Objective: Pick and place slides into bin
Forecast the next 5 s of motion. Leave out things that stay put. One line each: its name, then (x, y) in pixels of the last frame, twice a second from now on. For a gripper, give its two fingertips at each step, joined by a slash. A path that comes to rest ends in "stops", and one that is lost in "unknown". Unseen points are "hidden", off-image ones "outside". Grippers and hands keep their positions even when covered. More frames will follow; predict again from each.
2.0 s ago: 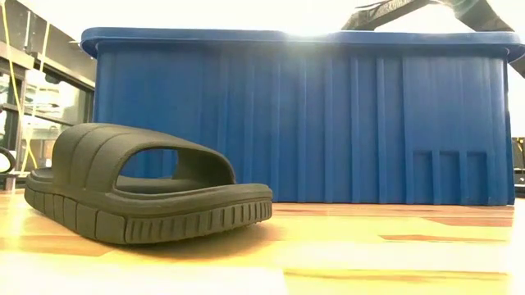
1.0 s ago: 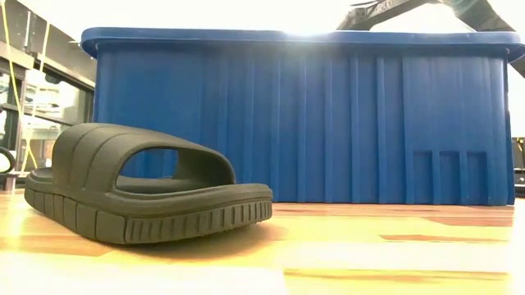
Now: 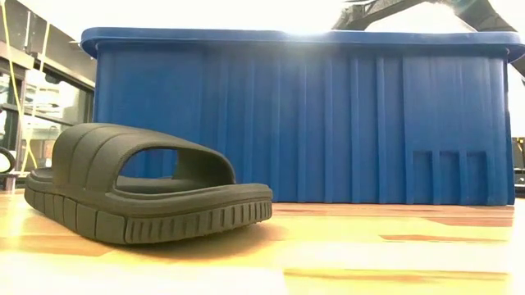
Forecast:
black robot gripper: outside outside (302, 111)/(330, 111) (302, 92)/(330, 92) (312, 64)/(336, 64) outside outside outside outside (354, 70)/(381, 70) (351, 85)/(377, 85)

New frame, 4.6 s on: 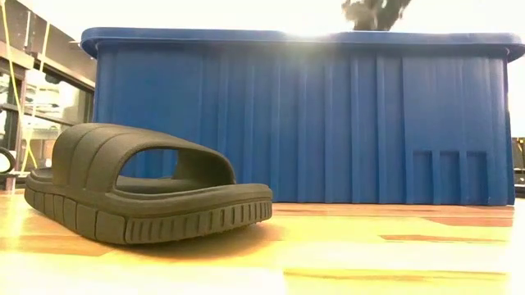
black robot gripper: (354, 70)/(381, 70) (350, 88)/(376, 88) (345, 107)/(372, 107) (341, 107)/(367, 107) (332, 101)/(359, 101) (330, 94)/(358, 94) (330, 87)/(358, 87) outside outside outside outside

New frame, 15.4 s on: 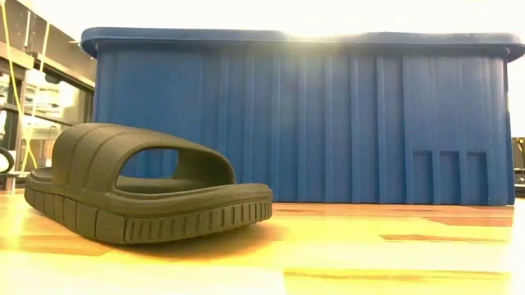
black robot gripper: outside outside outside outside (264, 7)/(281, 7) (258, 66)/(274, 66) (251, 102)/(267, 102) (250, 131)/(267, 131) (248, 138)/(271, 138) (246, 137)/(274, 137) (247, 108)/(276, 108)

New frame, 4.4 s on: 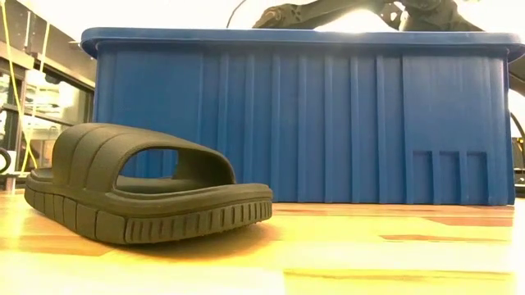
black robot gripper: (246, 143)/(274, 143) (247, 114)/(276, 114) (248, 84)/(277, 84) (249, 54)/(279, 54) outside outside outside outside outside outside outside

